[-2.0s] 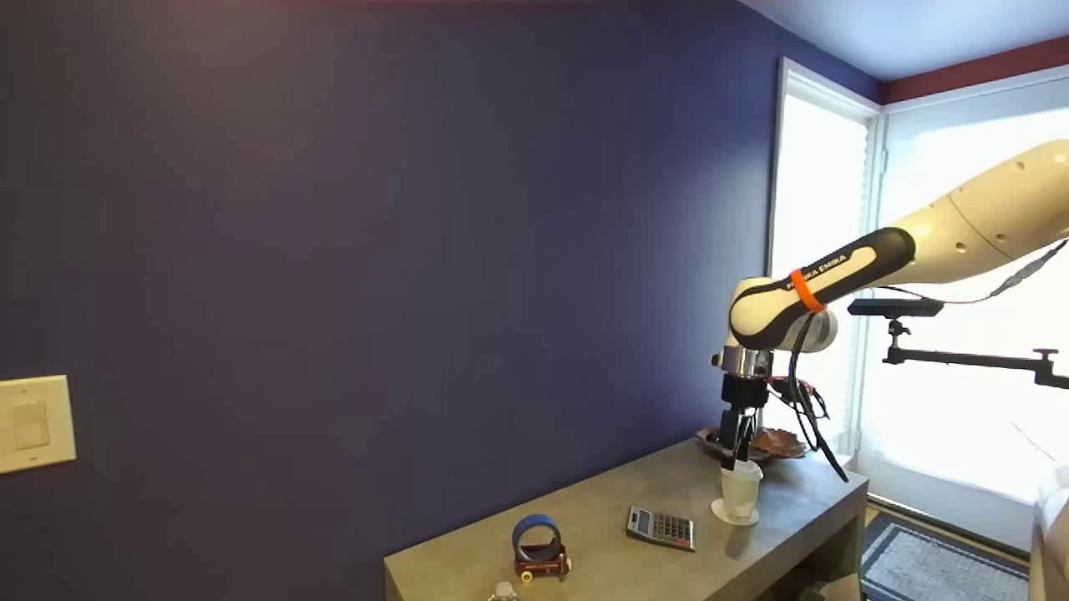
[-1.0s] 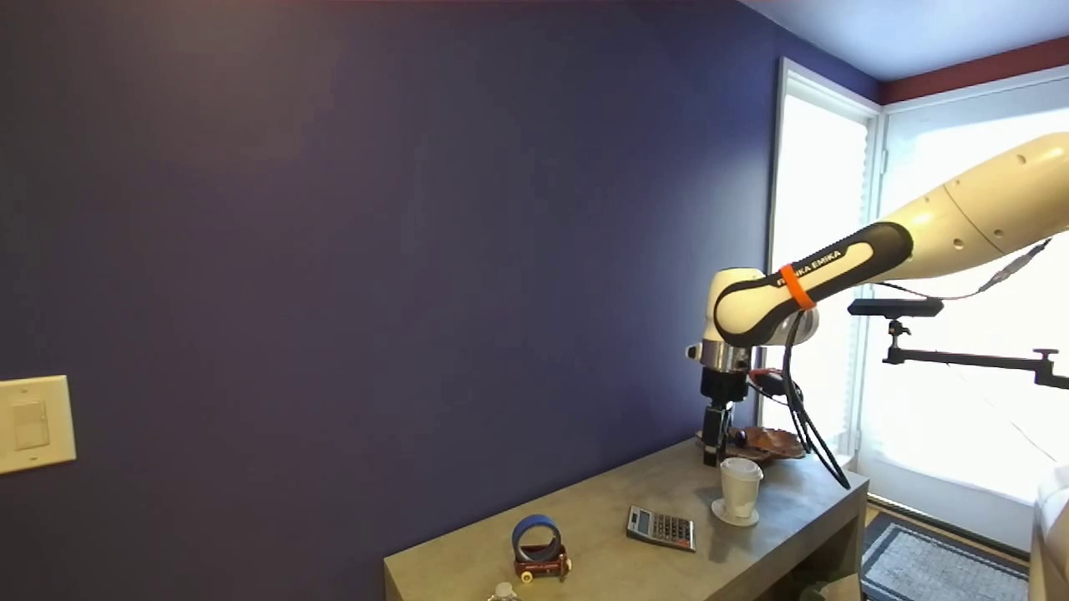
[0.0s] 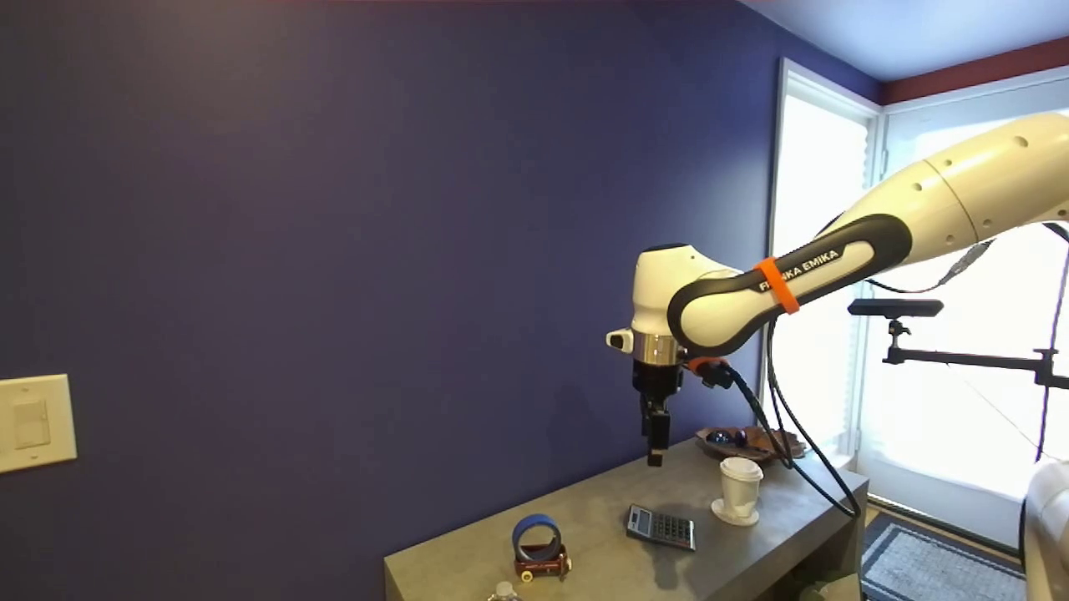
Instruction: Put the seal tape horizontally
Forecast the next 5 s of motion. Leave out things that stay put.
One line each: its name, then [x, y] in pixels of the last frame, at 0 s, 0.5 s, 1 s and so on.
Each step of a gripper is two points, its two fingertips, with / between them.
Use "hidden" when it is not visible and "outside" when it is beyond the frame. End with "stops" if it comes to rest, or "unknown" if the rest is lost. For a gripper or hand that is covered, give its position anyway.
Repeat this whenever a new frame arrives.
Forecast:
gripper: [648, 434]/[653, 462] [620, 452]/[631, 485] [592, 497]/[607, 536] [582, 519]/[597, 562] [578, 517]/[592, 560] [564, 517]/[576, 559] [558, 537]/[565, 565] [559, 553]/[561, 560] stops

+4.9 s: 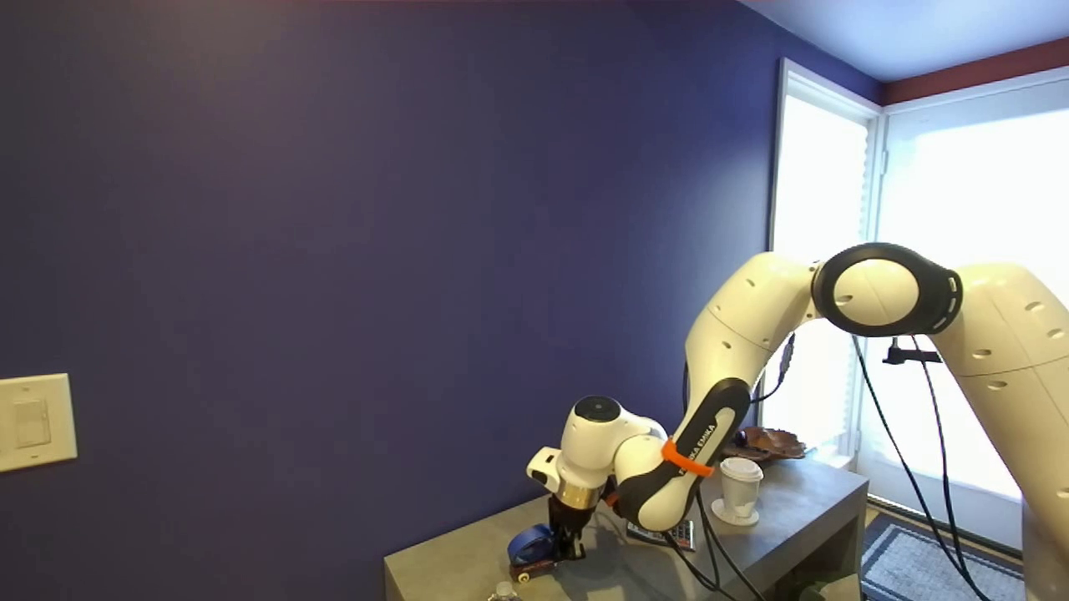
blue tape roll in red dispenser: [533, 553] [533, 553] [531, 556] [532, 558] [538, 561] [548, 565] [560, 567] stops
gripper: [556, 556]/[556, 557] [555, 558]/[555, 560] [554, 563]/[555, 564] [556, 565]/[557, 566] [562, 567]/[563, 568] [575, 568]/[576, 570] [589, 571]/[590, 572] [598, 562]/[600, 563] [597, 557]/[604, 560] [586, 549]/[616, 564] [582, 541]/[622, 561]

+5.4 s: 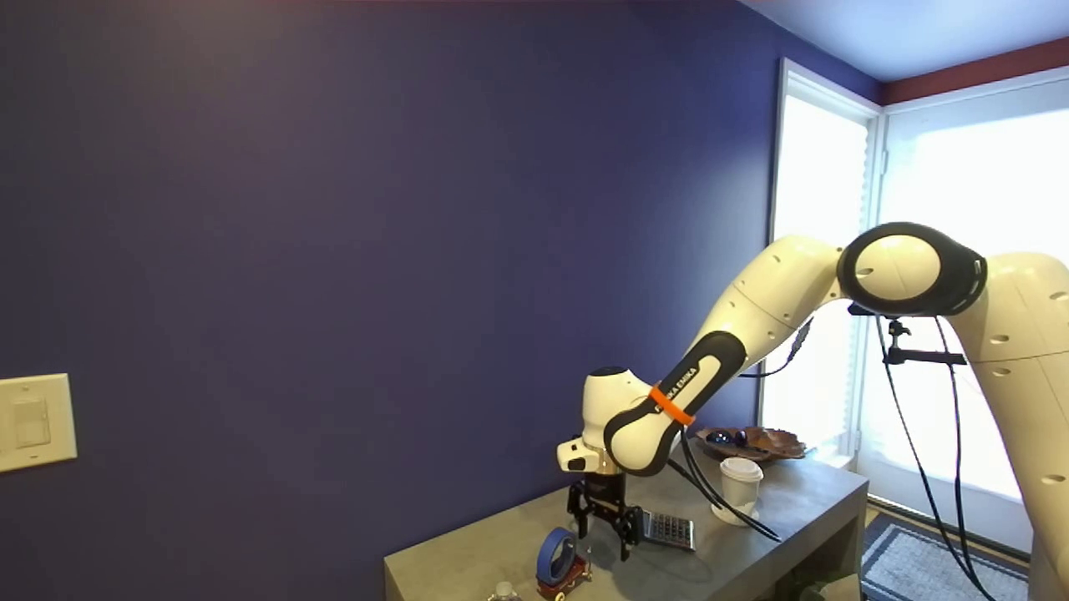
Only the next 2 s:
gripper: [584, 536]/[623, 556] [582, 508]/[616, 532] [557, 493]/[584, 524] [534, 498]/[555, 536] [527, 501]/[549, 540]

